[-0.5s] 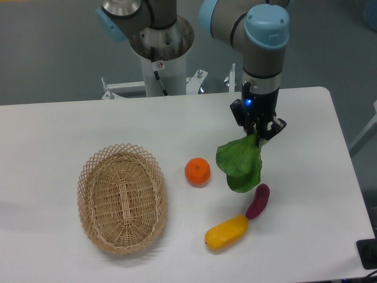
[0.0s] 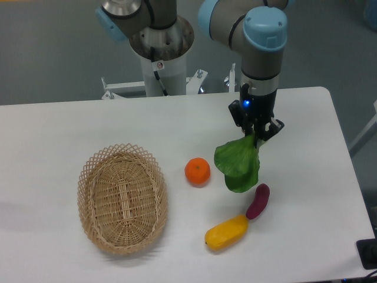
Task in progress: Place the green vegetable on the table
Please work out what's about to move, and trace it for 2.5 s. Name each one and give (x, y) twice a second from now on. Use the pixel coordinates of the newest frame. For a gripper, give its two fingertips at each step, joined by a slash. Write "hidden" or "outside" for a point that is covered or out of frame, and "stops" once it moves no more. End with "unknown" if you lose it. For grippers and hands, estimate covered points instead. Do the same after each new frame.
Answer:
green leafy vegetable: (239, 162) (229, 157) (236, 149) (246, 147) (248, 152) (249, 154)
gripper: (257, 146)/(248, 140) (248, 143)/(240, 138) (257, 138)/(250, 131) (271, 138)/(265, 131) (276, 145)/(260, 124) (297, 145)/(275, 125)

